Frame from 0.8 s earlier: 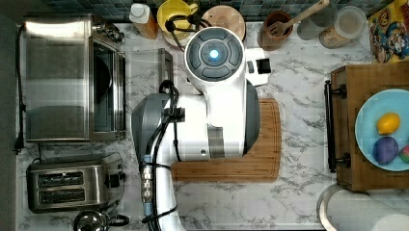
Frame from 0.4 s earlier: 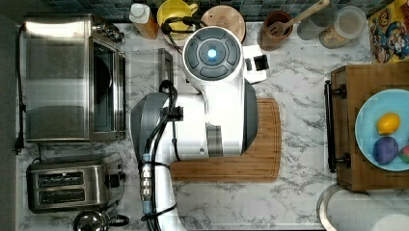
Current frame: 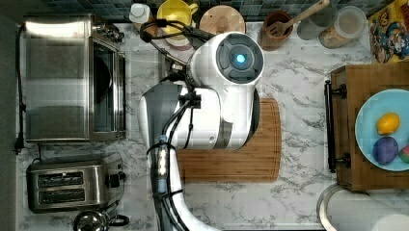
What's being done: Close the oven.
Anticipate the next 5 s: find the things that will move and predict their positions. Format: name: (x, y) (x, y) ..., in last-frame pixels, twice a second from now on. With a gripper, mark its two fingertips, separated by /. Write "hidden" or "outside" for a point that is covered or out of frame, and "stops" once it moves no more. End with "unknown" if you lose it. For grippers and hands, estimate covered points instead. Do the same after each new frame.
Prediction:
glass toaster oven door: (149, 94) (149, 94) (149, 94) (149, 94) (149, 94) (149, 94) (149, 94) (149, 94) (149, 94) (148, 94) (136, 93)
gripper: (196, 77)/(190, 76) (188, 82)/(182, 82) (192, 85)/(187, 83) (196, 99)/(192, 98) (190, 101)/(186, 100) (180, 96)/(176, 95) (176, 94)/(172, 93) (175, 93)/(171, 93) (175, 92)/(171, 92) (173, 92)/(169, 92) (167, 90)/(163, 90)

